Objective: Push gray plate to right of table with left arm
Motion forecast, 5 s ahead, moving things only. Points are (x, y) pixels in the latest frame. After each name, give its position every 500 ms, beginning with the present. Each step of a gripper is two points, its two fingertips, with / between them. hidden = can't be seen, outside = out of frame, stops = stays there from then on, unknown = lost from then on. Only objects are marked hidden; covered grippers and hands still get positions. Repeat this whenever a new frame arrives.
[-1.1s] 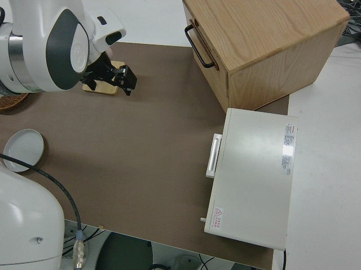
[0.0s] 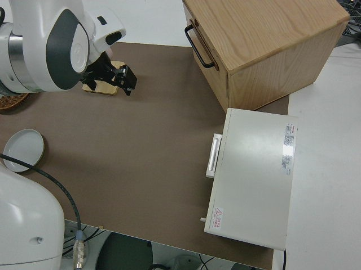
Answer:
gray plate: (24, 150) (24, 150) (24, 150) (24, 150) (24, 150) (24, 150) (25, 150) (30, 149) (49, 151) (67, 153) (83, 156)
left gripper: outside outside outside outside (10, 145)/(7, 146) (10, 147)/(7, 149) (10, 150)/(7, 151) (13, 150)/(11, 151) (31, 154)/(29, 155) (48, 157)/(45, 159) (63, 161)/(61, 163)

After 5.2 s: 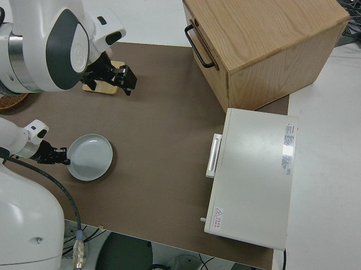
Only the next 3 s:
gray plate: (90, 157) (96, 157) (102, 157) stops
left gripper: (69, 163)/(67, 164) (74, 162)/(71, 164) (78, 161)/(75, 163) (77, 151)/(60, 154) outside outside outside

